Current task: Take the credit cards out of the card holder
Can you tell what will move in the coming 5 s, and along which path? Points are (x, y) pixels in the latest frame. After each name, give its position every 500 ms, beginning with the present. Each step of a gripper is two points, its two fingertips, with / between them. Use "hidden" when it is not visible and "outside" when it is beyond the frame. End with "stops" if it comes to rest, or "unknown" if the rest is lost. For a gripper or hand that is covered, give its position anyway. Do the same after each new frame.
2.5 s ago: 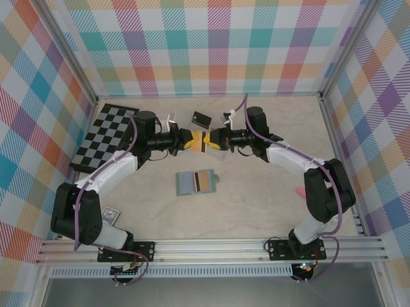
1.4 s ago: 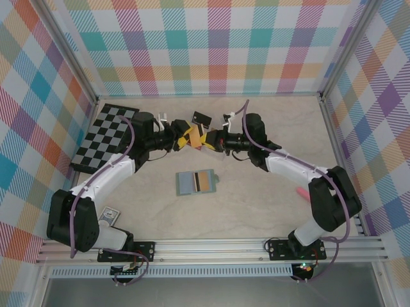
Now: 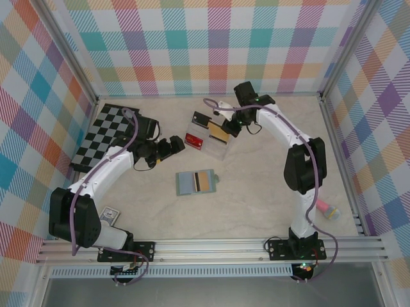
robot's left gripper: (162, 158)/(181, 148) (162, 159)/(181, 149) (162, 161)/(181, 151) (162, 162)/(181, 152) (162, 162)/(181, 152) (162, 162)/(181, 153) (165, 168)/(183, 157) (182, 176)/(193, 167) (190, 177)/(196, 172) (192, 180)/(196, 176) (194, 180)/(198, 176)
robot's right gripper: (223, 129)/(223, 129) (225, 132)/(225, 132) (224, 132)/(225, 130) (224, 130)/(224, 130) (223, 130)/(223, 130) (222, 131)/(224, 128) (224, 124)/(233, 119) (223, 162)/(234, 164) (205, 175)/(209, 176) stops

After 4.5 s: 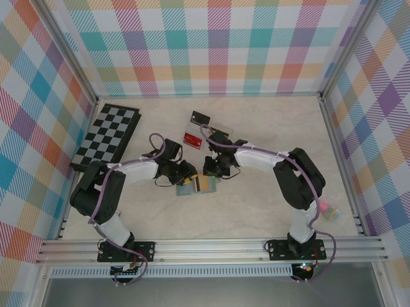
gold card with black stripe: (201, 182) (201, 182) (200, 182) (197, 177) (193, 171) (189, 164) (197, 146) (199, 137) (198, 136) (206, 129) (214, 124)
robot's left gripper: (192, 180)/(196, 176) (194, 180)/(198, 176) (194, 180)/(198, 177) (194, 179)/(196, 178) (193, 177)/(193, 177) (184, 163)/(184, 163) (192, 142)/(192, 142) (193, 134)/(193, 134) (192, 134)/(192, 134) (168, 152)/(183, 140) (150, 157)/(170, 148)
robot's right gripper: (206, 174)/(208, 175) (204, 177)/(209, 178) (204, 178)/(207, 178) (204, 178)/(207, 178) (204, 177)/(207, 178) (200, 168)/(206, 169) (202, 146)/(211, 152) (203, 138)/(206, 143) (204, 138)/(205, 140) (210, 135)/(210, 135) (220, 129)/(220, 129)

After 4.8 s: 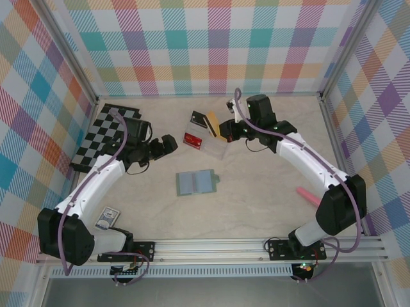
gold card with black stripe: (213, 124) (216, 124) (218, 125) (218, 127) (218, 130) stops
robot's left gripper: (153, 156)/(173, 146) (150, 160)/(170, 151) (150, 161)/(171, 152) (151, 161)/(171, 152) (153, 162)/(173, 153) (154, 162)/(174, 154) (156, 166)/(176, 157) (164, 180)/(181, 168) (167, 181)/(183, 168) (170, 180)/(183, 169) (177, 181)/(184, 175)
robot's right gripper: (218, 129)/(218, 129) (219, 131)/(219, 131) (224, 127)/(224, 127) (224, 130)/(224, 130) (225, 133)/(225, 133) (222, 133)/(225, 130) (224, 126)/(234, 121) (212, 160)/(225, 162) (197, 178)/(209, 180) (202, 177)/(213, 178) (204, 179)/(212, 180)

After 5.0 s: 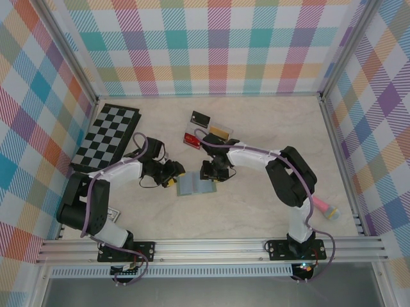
robot's left gripper: (177, 181)/(184, 175) (179, 182)/(184, 178) (179, 182)/(184, 178) (175, 183)/(181, 179) (177, 183)/(181, 180) (178, 184)/(183, 180) (180, 184)/(186, 180) (184, 184)/(190, 181) (188, 182)/(193, 178) (195, 178)/(201, 173) (189, 179)/(199, 172)

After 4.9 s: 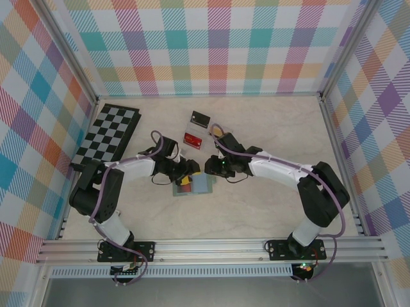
red credit card: (184, 183) (184, 183) (184, 183) (184, 183) (185, 183) (185, 183) (186, 182) (186, 182) (186, 182) (187, 182) (194, 182)
robot's left gripper: (192, 180)/(201, 173) (171, 178)/(182, 167) (168, 181)/(175, 174) (172, 178)/(176, 173) (174, 179)/(178, 175) (175, 183)/(180, 178) (177, 184)/(182, 180) (179, 182)/(182, 179) (180, 182)/(182, 179) (182, 180)/(184, 177) (190, 178)/(196, 173)
robot's right gripper: (206, 170)/(213, 172) (190, 173)/(198, 173) (189, 182)/(202, 180) (190, 182)/(204, 179) (193, 182)/(204, 180) (193, 182)/(204, 180) (193, 182)/(204, 180) (194, 182)/(204, 180) (194, 182)/(203, 180) (191, 178)/(202, 177) (197, 162)/(211, 163)

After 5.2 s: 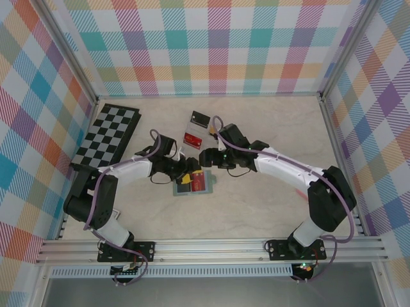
robot's left gripper: (194, 178)/(202, 171) (179, 176)/(190, 168) (181, 176)/(187, 172) (187, 182)/(191, 179) (190, 181)/(193, 178) (190, 181)/(193, 179) (191, 180)/(193, 178) (191, 180)/(192, 180) (187, 181)/(187, 181) stops
robot's right gripper: (201, 161)/(215, 162) (199, 164)/(209, 165) (198, 172)/(202, 173) (201, 176)/(205, 177) (202, 178)/(206, 179) (201, 179)/(205, 179) (201, 179)/(205, 179) (201, 179)/(205, 179) (202, 178)/(206, 179) (196, 177)/(200, 178) (196, 180)/(201, 180)

